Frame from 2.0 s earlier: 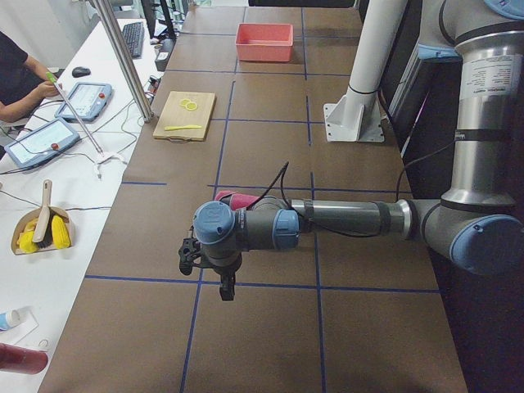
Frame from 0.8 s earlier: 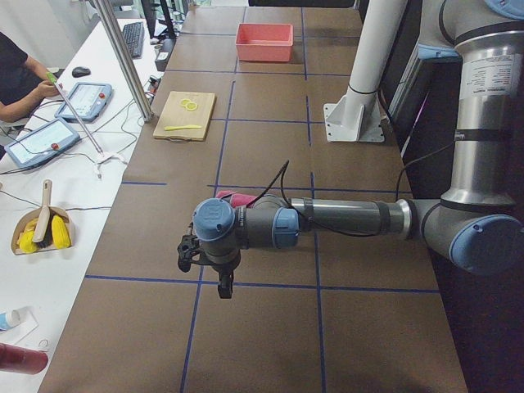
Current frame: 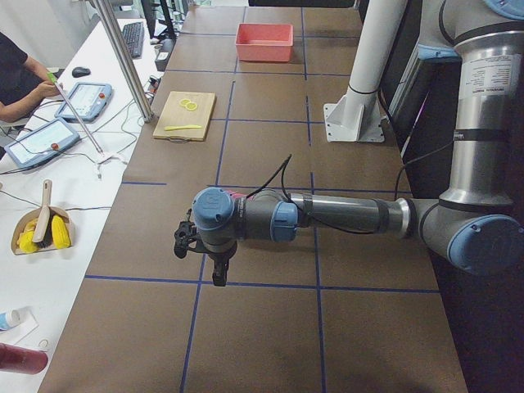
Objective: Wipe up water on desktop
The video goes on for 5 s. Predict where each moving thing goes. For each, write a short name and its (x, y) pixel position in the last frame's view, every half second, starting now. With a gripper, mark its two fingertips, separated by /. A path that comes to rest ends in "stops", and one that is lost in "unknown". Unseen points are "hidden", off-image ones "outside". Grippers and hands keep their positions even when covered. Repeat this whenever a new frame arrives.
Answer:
robot's left gripper: (223, 279)/(227, 248) (211, 256)/(218, 226) (207, 232)/(213, 204) (218, 221)/(221, 195) (231, 218)/(232, 193) (230, 216)/(231, 193) (231, 216)/(232, 195) (231, 215)/(232, 197) (231, 213)/(232, 197) stops

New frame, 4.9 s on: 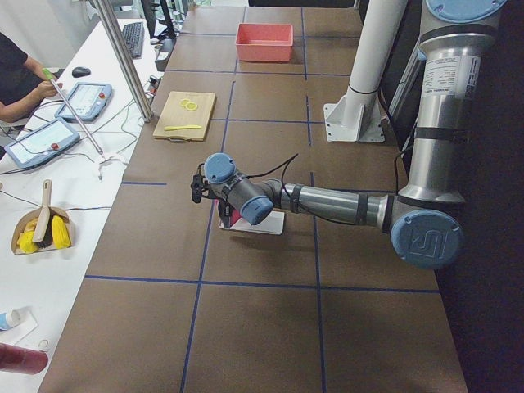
pink cloth: (241, 206) (240, 206) (240, 205) (238, 199) (237, 194) (221, 170) (206, 145) (215, 129) (223, 113) (233, 97) (250, 85)
robot's left gripper: (232, 210)/(232, 198) (232, 206)/(232, 201) (232, 204)/(233, 202) (237, 196)/(237, 195) (232, 187)/(232, 186) (208, 156)/(207, 155) (196, 130)/(195, 129) (205, 110)/(205, 109) (217, 97)/(216, 96) (230, 82)/(230, 81) (250, 68)/(250, 67)
robot's right gripper: outside outside outside outside outside outside (242, 9)/(240, 3) (239, 36)/(237, 30) (258, 61)/(253, 55) (267, 70)/(258, 62) (270, 74)/(261, 65)

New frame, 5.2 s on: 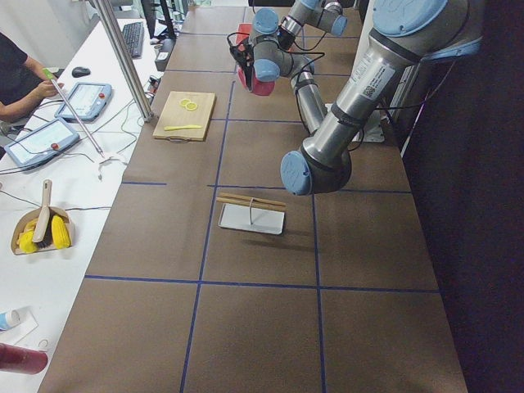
pink cloth: (256, 80) (257, 81) (257, 81) (258, 81) (262, 78) (265, 74) (268, 72) hidden hidden hidden hidden
robot's left gripper: (252, 66)/(252, 65) (253, 63)/(253, 62) (253, 63)/(253, 63) (253, 64)/(252, 63) (256, 68)/(250, 59) (254, 76)/(244, 57) (247, 95)/(241, 76) (245, 117)/(244, 98) (240, 143)/(242, 125) (237, 150)/(240, 132) (237, 151)/(240, 132)
robot's right gripper: (271, 75)/(262, 66) (272, 76)/(264, 68) (269, 75)/(265, 72) (267, 73)/(266, 73) (267, 73)/(266, 73) (266, 70)/(266, 70) (272, 57)/(272, 57) (286, 65)/(286, 65) (289, 87)/(289, 87) (283, 90)/(283, 90) (266, 84)/(266, 83)

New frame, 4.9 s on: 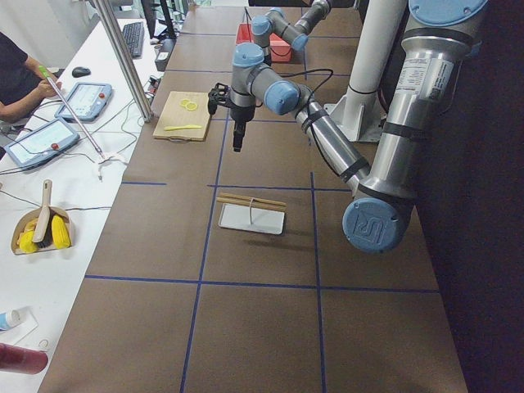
pink cloth: hidden hidden hidden hidden (289, 98) (283, 95) (272, 88) (260, 82) (255, 68) (257, 46) (258, 33)
robot's left gripper: (237, 151)/(240, 133) (237, 151)/(240, 132) (236, 154)/(239, 135) (221, 180)/(228, 162) (207, 225)/(216, 205) (204, 246)/(214, 224) stops
robot's right gripper: (269, 85)/(269, 85) (255, 75)/(255, 75) (257, 75)/(257, 75) (271, 83)/(271, 83) (291, 90)/(291, 90) (293, 91)/(293, 90) (272, 83)/(272, 83) (260, 76)/(260, 76) (250, 66)/(250, 66) (257, 38)/(257, 38) (259, 10)/(259, 9)

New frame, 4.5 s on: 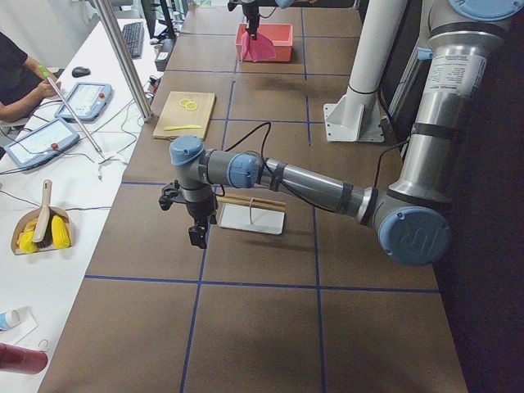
pink cloth: (257, 47) (258, 34) (260, 21) (260, 22) (258, 36) (257, 43) stops
robot's left gripper: (204, 248)/(214, 225) (206, 250)/(216, 227) (212, 263)/(222, 238) (214, 293)/(226, 265) (213, 302)/(225, 274) (214, 300)/(224, 271) (215, 300)/(223, 270) stops
robot's right gripper: (256, 40)/(257, 40) (259, 11)/(259, 11) (261, 6)/(261, 6) (260, 8)/(260, 8) (259, 9)/(259, 2) (256, 6)/(255, 1) (258, 4)/outside (261, 3)/outside stops

